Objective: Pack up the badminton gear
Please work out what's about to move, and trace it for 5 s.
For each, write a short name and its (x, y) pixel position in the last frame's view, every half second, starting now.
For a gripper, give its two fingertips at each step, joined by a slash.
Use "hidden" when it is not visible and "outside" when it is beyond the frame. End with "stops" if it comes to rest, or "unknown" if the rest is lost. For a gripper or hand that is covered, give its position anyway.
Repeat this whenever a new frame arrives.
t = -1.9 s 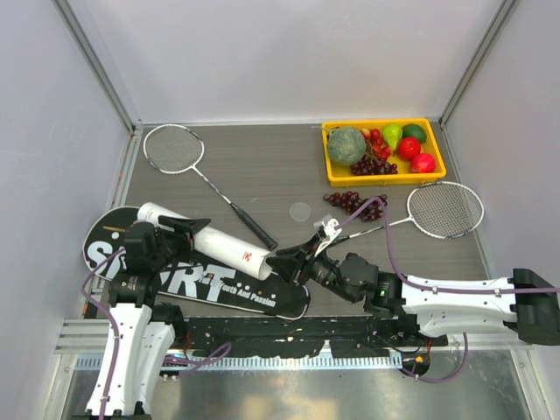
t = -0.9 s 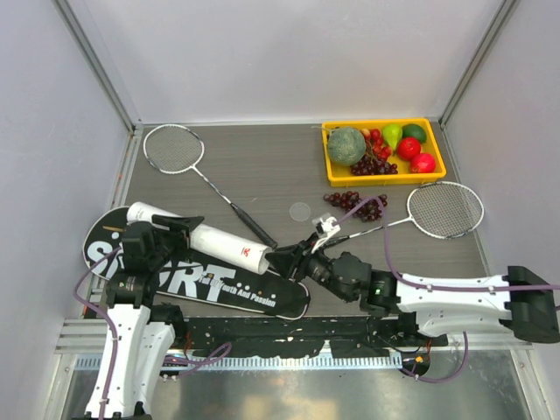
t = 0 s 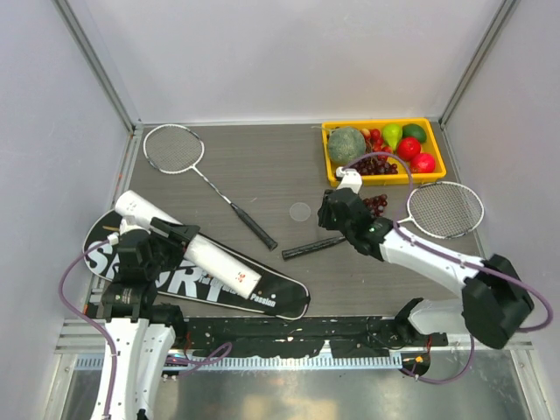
white shuttlecock tube: (187, 244) (190, 247) (194, 249) (197, 250) (199, 249) (202, 246) (206, 247) stops
clear round tube lid: (300, 212) (300, 212) (300, 212) (299, 211) (304, 211) (308, 218) (293, 242) (278, 255) (271, 256) (270, 256) (266, 256)
robot's left gripper: (189, 243)/(196, 227) (191, 246)/(199, 230) (195, 248)/(203, 231) (197, 250)/(204, 233) (201, 249)/(205, 230) (203, 247)/(205, 227) (210, 250)/(208, 229) stops
robot's right gripper: (320, 213)/(328, 213) (308, 209)/(315, 209) (307, 213)/(314, 213) (309, 210)/(311, 210) (317, 213)/(318, 213) (323, 216)/(323, 216) (308, 233)/(308, 232) (286, 247)/(286, 247) (277, 248)/(277, 248) stops

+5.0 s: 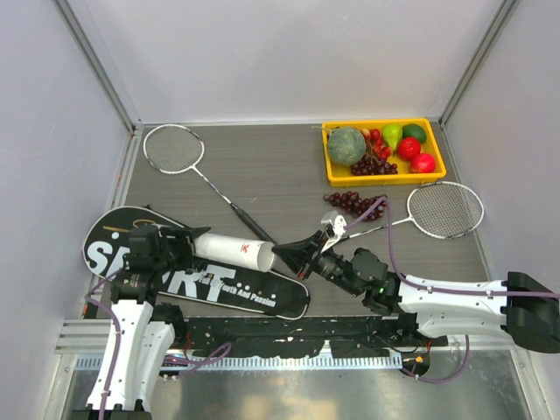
white shuttlecock tube: (207, 246) (207, 246) (206, 246) (203, 245) (205, 243) (204, 241) (205, 241) (218, 226) (232, 211) (246, 198) (258, 189)
clear round tube lid: (266, 256) (266, 257) (263, 259) (256, 261) (256, 261) (252, 260) (255, 262) (265, 252) (275, 241) (286, 230) (299, 218)
robot's left gripper: (212, 250)/(209, 229) (212, 250)/(209, 229) (211, 251)/(209, 230) (211, 248)/(208, 227) (211, 246)/(207, 225) (209, 242)/(205, 222) (209, 241)/(206, 221) (210, 231)/(210, 211) (211, 204)/(217, 185) (242, 192)/(251, 175) (259, 182)/(269, 166)
robot's right gripper: (273, 248)/(273, 247) (268, 254)/(278, 243) (257, 255)/(266, 243) (254, 258)/(262, 246) (257, 259)/(261, 252) (255, 256)/(258, 252) (253, 260)/(259, 252) (285, 261)/(298, 247) (315, 251)/(333, 239) (317, 256)/(338, 243) (325, 253)/(346, 241)

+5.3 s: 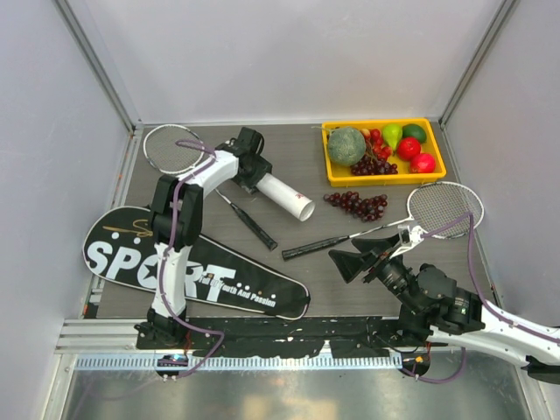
robot's left gripper: (257, 188)/(268, 174) (256, 190)/(267, 176) (255, 192)/(268, 176) (252, 194)/(269, 175) (225, 173)/(253, 157) (171, 257)/(196, 236) (167, 266)/(191, 244) (163, 267)/(186, 243) (171, 272)/(192, 250) stops
robot's right gripper: (329, 251)/(351, 240) (331, 250)/(353, 240) (334, 249)/(357, 239) (335, 248)/(357, 240) (341, 249)/(365, 254) (310, 270)/(333, 261) (288, 294)/(307, 278) (287, 296)/(297, 287) (283, 297)/(283, 296) (272, 311)/(276, 306) (265, 311)/(266, 311)

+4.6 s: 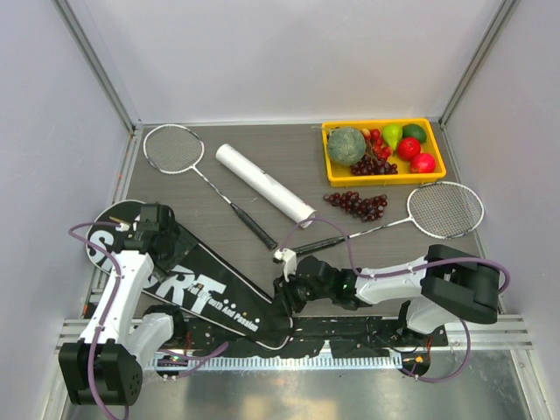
black racket bag: (182, 272) (181, 270) (178, 265) (175, 262) stops
robot's left gripper: (173, 272)/(193, 249) (174, 274)/(194, 249) (183, 267)/(201, 242) (186, 270)/(202, 248) (184, 277)/(200, 257) (170, 270)/(186, 249) (172, 273)/(189, 252) (177, 276)/(195, 252) (181, 273)/(199, 251) (185, 272)/(199, 255) (196, 264)/(196, 264)
robot's right gripper: (269, 313)/(274, 306) (264, 310)/(265, 309) (241, 302)/(241, 301) (235, 304)/(238, 300) (233, 311)/(242, 300) (226, 306)/(235, 297) (222, 306)/(229, 299) (222, 304)/(223, 303) (220, 298)/(221, 297) (226, 296)/(227, 295) (223, 302)/(232, 290)

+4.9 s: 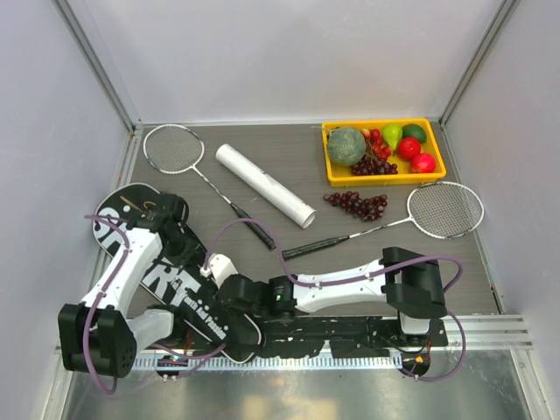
black racket bag: (172, 268) (185, 260) (191, 262) (192, 258) (191, 252) (184, 255) (181, 257) (179, 258) (176, 259) stops
white badminton racket: (210, 186) (210, 186) (210, 186) (210, 186) (210, 186) (210, 186) (209, 187) (209, 192) (218, 209) (224, 225) (220, 235)
robot's left gripper: (196, 264)/(196, 264) (201, 255)/(201, 255) (208, 259)/(208, 259) (206, 256)/(206, 256) (198, 253)/(198, 253) (190, 255)/(190, 255) stops
robot's right gripper: (223, 301)/(229, 293) (233, 275)/(249, 262) (224, 282)/(238, 271) (249, 247)/(268, 244) (261, 237)/(278, 228) (250, 241)/(264, 229) (248, 243)/(260, 232) (249, 238)/(254, 234) (260, 246)/(267, 240) (281, 283)/(287, 277) (271, 290)/(280, 281)

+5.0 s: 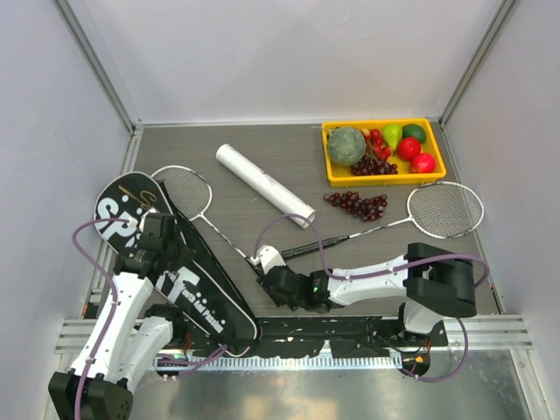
black racket bag: (175, 261) (175, 261) (175, 261) (173, 260) (170, 258) (170, 257) (174, 254) (183, 254) (190, 255) stops
white badminton racket: (220, 235) (224, 237) (229, 237) (254, 245) (274, 249) (274, 253) (257, 269) (233, 266) (219, 255) (210, 248) (204, 245)
robot's left gripper: (191, 256)/(191, 256) (191, 255)/(191, 255) (189, 256)/(189, 256) (187, 255)/(187, 255) (182, 253)/(182, 253) (182, 249)/(182, 249) (188, 243)/(188, 243) (198, 242)/(198, 242) (210, 247)/(210, 247) (216, 250)/(216, 250) (216, 249)/(216, 249)
robot's right gripper: (271, 290)/(280, 281) (257, 281)/(268, 270) (266, 274)/(271, 268) (293, 278)/(299, 272) (316, 285)/(322, 278) (317, 286)/(323, 280) (301, 296)/(306, 289) (287, 300)/(292, 291) (248, 285)/(255, 277) (238, 274)/(245, 269) (233, 278)/(240, 273)

